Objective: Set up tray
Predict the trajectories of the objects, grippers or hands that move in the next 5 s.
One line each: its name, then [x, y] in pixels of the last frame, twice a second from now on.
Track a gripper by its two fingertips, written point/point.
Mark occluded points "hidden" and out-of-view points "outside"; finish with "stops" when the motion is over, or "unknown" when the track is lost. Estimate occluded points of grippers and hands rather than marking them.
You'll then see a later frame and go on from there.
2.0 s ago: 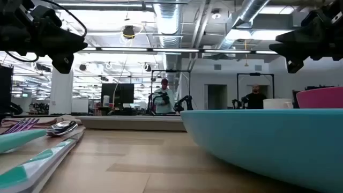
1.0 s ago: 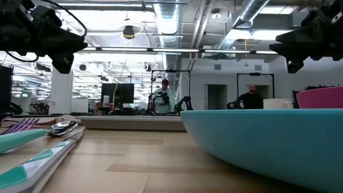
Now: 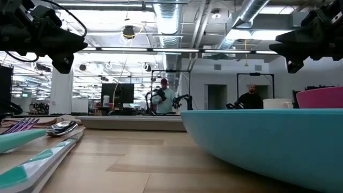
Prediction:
white mug: [278, 112] [278, 112] [278, 112] [278, 112] [278, 112] [278, 112] [278, 112] [278, 112] [269, 105] [233, 94] [222, 97]
robot's right gripper: [275, 42]/[270, 49] [275, 42]/[270, 49] [274, 34]/[270, 44] [264, 23]/[263, 32] [247, 64]/[253, 65] [255, 89]/[261, 88] [262, 98]/[269, 96] [269, 107]/[274, 106] [263, 104]/[263, 104] [218, 79]/[219, 79] [218, 92]/[218, 92]

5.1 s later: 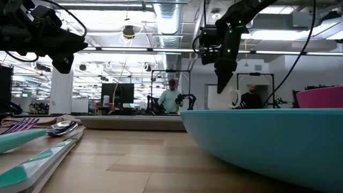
white mug: [221, 99] [221, 101] [220, 109] stops
robot's right gripper: [219, 93]/[219, 93] [220, 94]/[220, 94] [218, 102]/[218, 102] [220, 102]/[220, 102] [213, 77]/[214, 78] [224, 29]/[223, 37] [267, 64]/[260, 70] [271, 99]/[262, 103] [260, 108]/[253, 111] [258, 108]/[251, 111] [258, 109]/[258, 109]

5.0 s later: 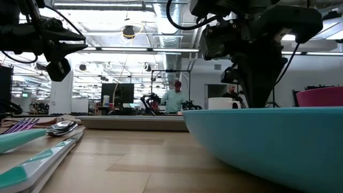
blue plate: [303, 146] [303, 146] [303, 146] [291, 139] [263, 124] [213, 114] [204, 113] [212, 113] [214, 118] stops
robot's right gripper: [258, 109]/[258, 109] [261, 108]/[257, 109] [280, 123]/[268, 126] [275, 126]/[274, 126] [234, 102]/[234, 103] [219, 104]/[219, 104] [223, 108]/[223, 108] [229, 109]/[229, 109] [229, 110]/[231, 110] [218, 86]/[222, 87] [230, 43]/[234, 46]

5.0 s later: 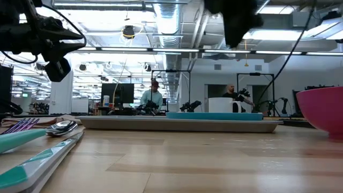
pink bowl: [335, 111] [335, 111] [335, 111] [335, 111] [333, 110] [291, 91] [250, 85] [230, 97] [218, 105] stops
robot's left gripper: [84, 43]/[82, 38] [82, 41]/[80, 35] [83, 43]/[81, 37] [83, 43]/[81, 37] [83, 43]/[82, 37] [84, 44]/[82, 38] [86, 45]/[85, 39] [87, 47]/[85, 41] [90, 50]/[89, 44] [88, 62]/[90, 58] [91, 75]/[95, 74]
robot's right gripper: [231, 48]/[234, 50] [268, 45]/[273, 52] [308, 72]/[317, 75] [310, 91]/[319, 93] [315, 101]/[315, 101] [268, 72]/[269, 72] [227, 82]/[227, 82] [207, 97]/[208, 97] [181, 51]/[185, 57] [203, 2]/[204, 18] outside/[230, 12]

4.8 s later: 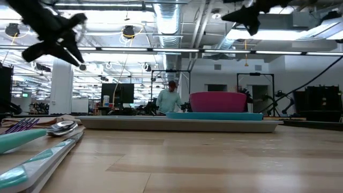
beige cloth napkin: [47, 121] [47, 121] [47, 121] [47, 121] [47, 121] [50, 121] [53, 121] [73, 118] [94, 114] [118, 111] [126, 114]
robot's left gripper: [83, 66]/[86, 63] [91, 94]/[95, 93] [94, 110]/[98, 110] [90, 113]/[99, 114] [90, 124]/[98, 125] [92, 124]/[95, 125] [99, 119]/[99, 119] [110, 106]/[110, 106] [134, 108]/[134, 108] [150, 103]/[150, 103] [159, 107]/[159, 107]
robot's right gripper: [224, 3]/[223, 19] [251, 1]/[246, 15] [261, 8]/[255, 22] [258, 7]/[254, 20] [257, 8]/[253, 21] [256, 8]/[253, 20] [256, 8]/[253, 18] stops

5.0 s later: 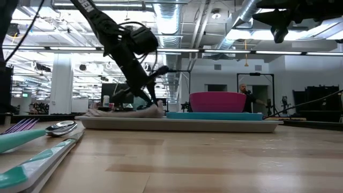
robot's left gripper: [159, 107]/[159, 107] [162, 106]/[162, 106] [148, 113]/[148, 113] [149, 113]/[153, 111] [159, 75]/[165, 71] [129, 33]/[137, 25] [70, 24]/[83, 15] [40, 45]/[57, 38] outside outside outside
robot's right gripper: [256, 8]/[253, 17] [257, 8]/[253, 17] [257, 8]/[253, 17] [256, 8]/[253, 17] [261, 10]/[257, 19] [272, 13]/[268, 22] [284, 1]/[278, 11] [287, 48]/[284, 56] [285, 49]/[282, 57] stops

